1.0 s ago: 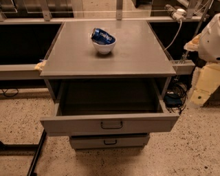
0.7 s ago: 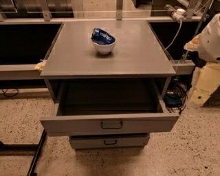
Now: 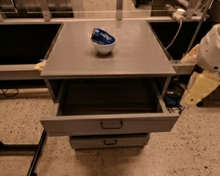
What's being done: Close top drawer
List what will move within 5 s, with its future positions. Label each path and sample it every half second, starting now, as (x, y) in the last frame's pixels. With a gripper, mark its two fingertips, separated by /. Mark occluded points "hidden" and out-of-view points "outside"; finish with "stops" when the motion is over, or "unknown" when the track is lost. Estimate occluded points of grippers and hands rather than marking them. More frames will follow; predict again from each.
grey drawer with black handle: (110, 108) (110, 108) (110, 108) (110, 108) (110, 108) (110, 108) (110, 107) (110, 105) (110, 102) (109, 98) (110, 95)
robot gripper: (180, 62)/(183, 105) (167, 102)/(167, 115) (160, 113)/(161, 117) (159, 114)/(159, 117) (157, 119)/(157, 122) (149, 123)/(149, 126) (144, 123)/(145, 126) (142, 121)/(142, 125) (141, 114)/(141, 118) (141, 110)/(142, 113) (142, 105)/(142, 108)

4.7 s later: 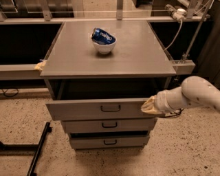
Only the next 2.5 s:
grey drawer with black handle: (110, 97) (110, 93) stops
robot gripper: (141, 108)/(142, 110) (142, 104)/(143, 107) (142, 101)/(143, 104) (143, 102)/(143, 105) (146, 105)/(146, 121) (149, 98)/(150, 133)

